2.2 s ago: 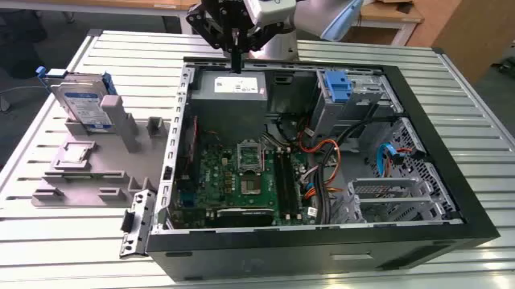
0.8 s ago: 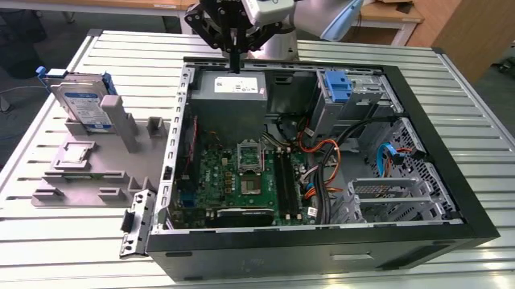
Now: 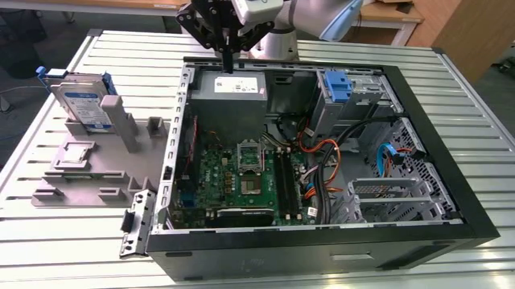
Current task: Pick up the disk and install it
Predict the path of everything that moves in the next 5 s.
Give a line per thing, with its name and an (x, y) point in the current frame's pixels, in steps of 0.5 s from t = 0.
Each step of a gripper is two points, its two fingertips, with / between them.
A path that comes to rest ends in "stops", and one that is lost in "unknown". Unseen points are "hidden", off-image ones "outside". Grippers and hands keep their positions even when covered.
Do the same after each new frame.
gripper: (232, 73)/(232, 73) (227, 73)/(227, 73) (224, 74)/(224, 74) (218, 74)/(218, 74) (215, 74)/(215, 74) (213, 74)/(212, 74) (208, 74)/(207, 74) (203, 74)/(203, 74) (198, 75)/(198, 75) (194, 75)/(194, 75) (191, 75)/(191, 75)

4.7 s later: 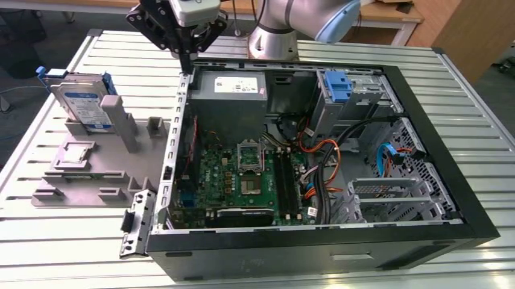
gripper: (194, 75)/(194, 75) (189, 75)/(188, 75) (181, 75)/(181, 75) (173, 75)/(173, 75) (165, 75)/(165, 75) (157, 76)/(157, 76) (148, 76)/(148, 76) (140, 77)/(140, 77) (133, 77)/(133, 77) (126, 77)/(126, 77) (120, 78)/(120, 78)

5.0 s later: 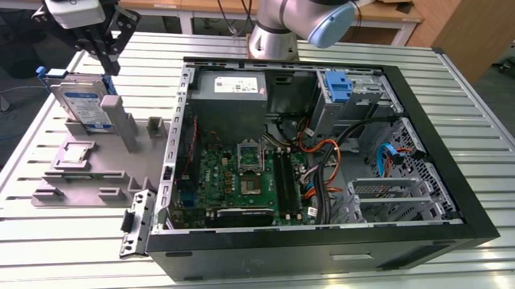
gripper: (120, 78)/(120, 78) (116, 79)/(115, 79) (112, 80)/(112, 80) (107, 82)/(107, 82) (102, 83)/(101, 83) (97, 84)/(96, 84) (96, 84)/(96, 84) (96, 84)/(96, 84) (95, 87)/(95, 87) (91, 89)/(91, 89) (90, 90)/(90, 90)

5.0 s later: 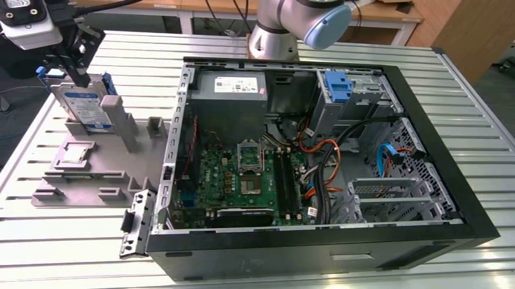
gripper: (90, 90)/(90, 90) (90, 88)/(90, 88) (92, 85)/(92, 85) (92, 83)/(91, 83) (89, 82)/(89, 82) (87, 80)/(86, 80) (84, 77)/(84, 77) (80, 77)/(80, 77) stops

